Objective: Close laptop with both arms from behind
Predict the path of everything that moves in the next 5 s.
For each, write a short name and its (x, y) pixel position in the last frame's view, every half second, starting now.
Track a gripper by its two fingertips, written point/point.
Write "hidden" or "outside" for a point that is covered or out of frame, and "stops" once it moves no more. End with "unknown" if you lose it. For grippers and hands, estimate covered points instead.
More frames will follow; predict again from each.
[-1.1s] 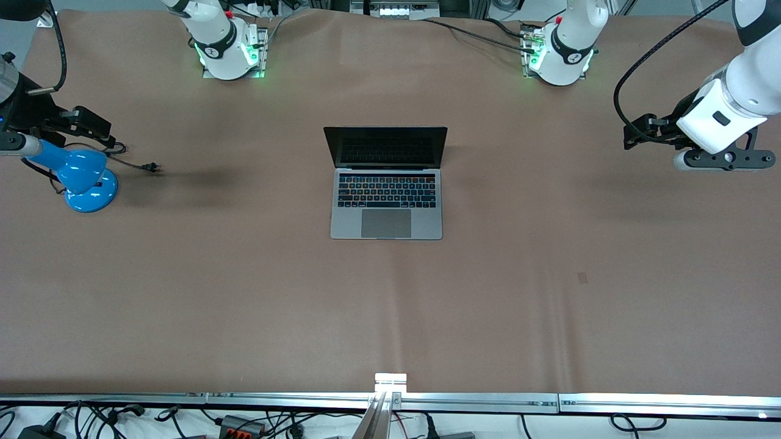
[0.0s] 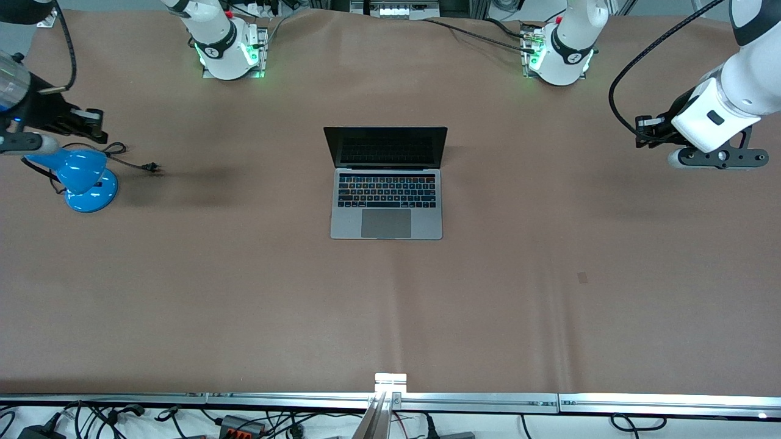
silver laptop: (387, 183) (387, 183) (387, 183) (387, 183) (387, 183) (387, 183) (387, 193) (386, 202) stops
robot's left gripper: (636, 144)/(650, 144) (620, 137)/(620, 137) (501, 126)/(501, 126) (446, 103)/(446, 103) (431, 116)/(431, 116) (430, 127)/(431, 127) (434, 154)/(434, 154) (434, 190)/(435, 190) (435, 203)/(436, 203) (430, 208)/(430, 208) (429, 216)/(429, 216)
robot's right gripper: (102, 140)/(107, 140) (206, 125)/(207, 125) (264, 97)/(265, 97) (293, 91)/(293, 90) (315, 97)/(315, 97) (335, 108)/(336, 108) (341, 122)/(341, 122) (349, 150)/(349, 150) (340, 200)/(340, 200) (343, 210)/(344, 210) (339, 215)/(339, 215)

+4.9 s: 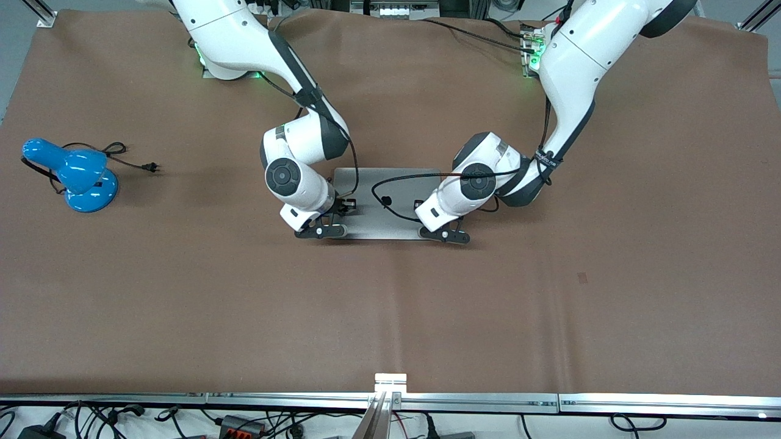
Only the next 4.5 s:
robot's left gripper: (428, 215)/(429, 216) (435, 219)/(436, 219) (488, 220)/(489, 220) (546, 195)/(546, 195) (636, 169)/(646, 169) (645, 163)/(686, 162) (638, 155)/(685, 154) stops
robot's right gripper: (341, 212)/(342, 212) (309, 216)/(309, 216) (260, 211)/(260, 211) (214, 215)/(227, 215) (128, 218)/(175, 223) (41, 218)/(89, 220) (45, 211)/(94, 212) (55, 181)/(102, 182) (59, 156)/(106, 156) (62, 156)/(109, 156)

